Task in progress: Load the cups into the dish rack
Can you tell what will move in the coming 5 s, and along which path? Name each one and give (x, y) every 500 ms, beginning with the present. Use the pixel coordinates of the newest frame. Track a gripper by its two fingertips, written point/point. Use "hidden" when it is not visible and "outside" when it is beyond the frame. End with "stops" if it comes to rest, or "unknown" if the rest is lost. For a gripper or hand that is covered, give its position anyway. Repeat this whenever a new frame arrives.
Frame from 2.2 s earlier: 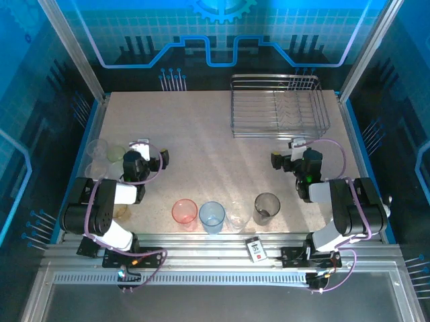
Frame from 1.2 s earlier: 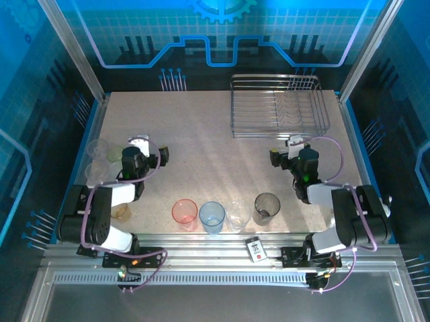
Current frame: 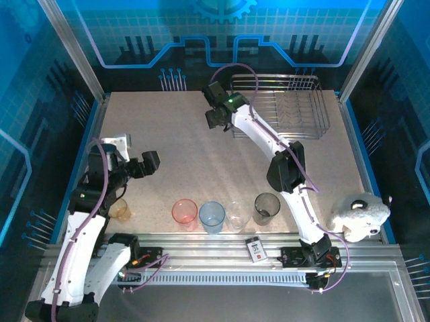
metal wire dish rack: (277, 107) (275, 110) (273, 113) (260, 125) (241, 142) (238, 144) (238, 144) (238, 144) (236, 144) (228, 147) (222, 152)
robot's left gripper: (130, 158)/(154, 154) (135, 164)/(158, 160) (133, 165)/(156, 160) (133, 169)/(155, 163) (130, 170)/(152, 165) (132, 171)/(154, 165) (145, 175)/(165, 169) stops
robot's right gripper: (215, 121)/(231, 116) (224, 127)/(235, 124) (229, 128)/(229, 128) (214, 149)/(214, 149) (179, 173)/(192, 168) (219, 141)/(236, 137) (282, 151)/(298, 153) (288, 157)/(298, 158) (288, 164)/(291, 164) (280, 173)/(281, 173) (277, 174)/(278, 174)

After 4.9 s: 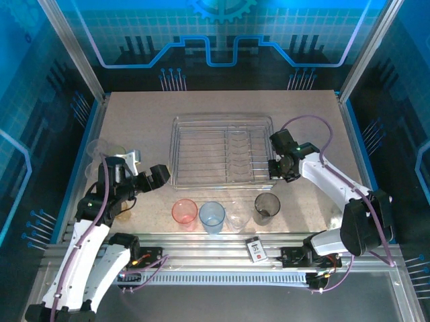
dark grey translucent cup: (266, 209) (266, 209) (266, 209) (266, 209) (266, 209) (265, 194) (264, 179) (237, 160) (212, 143) (208, 137) (207, 139)
robot's left gripper: (147, 177)/(167, 170) (147, 177)/(167, 171) (143, 177)/(164, 170) (143, 177)/(164, 170) (143, 177)/(164, 170) (145, 177)/(166, 170) (156, 178)/(175, 174) (183, 153)/(188, 152) (201, 138)/(198, 141) (204, 144)/(202, 148) (205, 143)/(204, 146)
robot's right gripper: (277, 174)/(278, 174) (272, 176)/(284, 175) (281, 180)/(298, 180) (277, 204)/(290, 204) (275, 204)/(283, 204) (281, 204)/(283, 204) (284, 182)/(285, 182) (245, 152)/(246, 152) (230, 139)/(230, 139) (226, 133)/(226, 133) (227, 138)/(227, 138)

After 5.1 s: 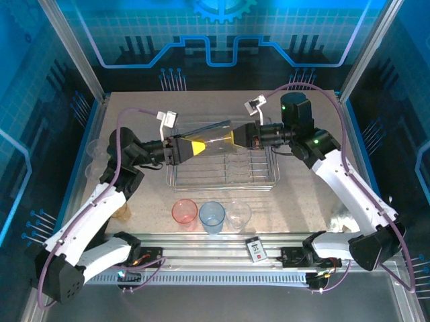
dark grey translucent cup: (207, 140) (198, 134) (187, 126) (187, 134) stops
robot's left gripper: (206, 143)/(205, 146) (195, 138)/(201, 138) (170, 132)/(188, 128) (173, 132)/(191, 134) (178, 134)/(194, 137) (179, 134)/(195, 136) (176, 132)/(192, 134) (173, 130)/(195, 134) (171, 123)/(195, 126) (149, 132)/(175, 134) (123, 180)/(147, 172)
robot's right gripper: (226, 139)/(226, 139) (232, 136)/(238, 139) (274, 163)/(289, 163) (280, 173)/(295, 173) (284, 182)/(298, 183) (285, 184)/(299, 184) (285, 185)/(300, 186) (287, 187)/(302, 187) (284, 182)/(303, 183) (251, 172)/(266, 167) (199, 196)/(210, 183)

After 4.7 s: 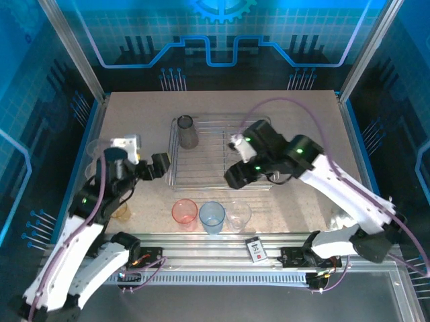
red translucent cup: (185, 215) (185, 215) (185, 215) (185, 215) (179, 206) (188, 181) (208, 149) (223, 123) (216, 126) (212, 127) (205, 139)
robot's left gripper: (139, 155)/(165, 154) (116, 190)/(140, 180) (111, 200)/(134, 189) (110, 201)/(134, 189) (106, 204)/(128, 192) (120, 184)/(137, 182) (183, 134)/(193, 136) (203, 121)/(204, 123) (209, 126)/(209, 127) (207, 132)/(210, 133) (177, 131)/(193, 129)
robot's right gripper: (229, 180)/(243, 171) (191, 204)/(200, 190) (191, 209)/(197, 198) (191, 207)/(193, 202) (182, 195)/(182, 195) (208, 153)/(208, 153) (256, 128)/(256, 128) (249, 123)/(249, 123) (239, 125)/(239, 125) (237, 127)/(240, 128) (275, 142)/(287, 142)

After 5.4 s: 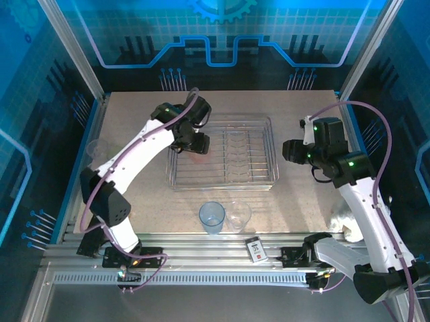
red translucent cup: (198, 150) (192, 153) (188, 149) (186, 150) stops
blue translucent cup: (212, 217) (212, 217) (212, 217) (212, 217) (212, 217) (212, 217) (212, 217) (212, 217) (212, 217) (210, 215) (211, 190)
robot's left gripper: (184, 145)/(201, 149) (180, 150)/(196, 155) (175, 145)/(190, 148) (175, 146)/(190, 150) (169, 145)/(192, 152) (158, 140)/(184, 142) (134, 155)/(160, 149) (130, 166)/(154, 158) (131, 169)/(155, 160) (133, 170)/(157, 162) (145, 163)/(165, 162)
robot's right gripper: (287, 147)/(300, 147) (287, 149)/(300, 149) (287, 149)/(301, 149) (288, 151)/(301, 150) (286, 154)/(300, 154) (265, 158)/(277, 157) (225, 186)/(234, 177) (216, 208)/(222, 196) (215, 213)/(220, 203) (217, 203)/(217, 203) (213, 188)/(213, 188)

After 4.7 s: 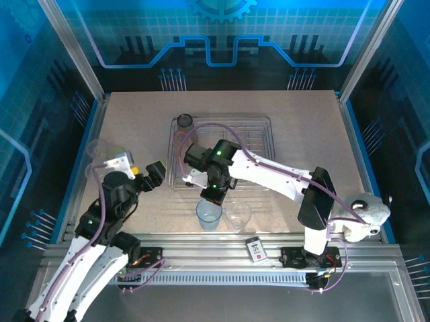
blue translucent cup: (209, 214) (212, 174) (217, 150) (217, 140) (209, 141) (198, 144) (188, 148) (185, 162) (182, 169) stops
robot's left gripper: (137, 168)/(159, 162) (158, 157)/(176, 163) (193, 144)/(201, 150) (201, 142)/(204, 147) (204, 143)/(205, 147) (204, 146)/(205, 148) (172, 152)/(187, 150) (168, 166)/(186, 166) (169, 167)/(186, 168) (171, 169)/(188, 171) (170, 169)/(189, 171)
robot's right gripper: (214, 200)/(214, 200) (227, 165)/(227, 165) (245, 141)/(245, 141) (244, 138)/(244, 138) (237, 139)/(237, 139) (235, 141)/(235, 140) (271, 143)/(276, 148) (275, 149)/(281, 155) stops

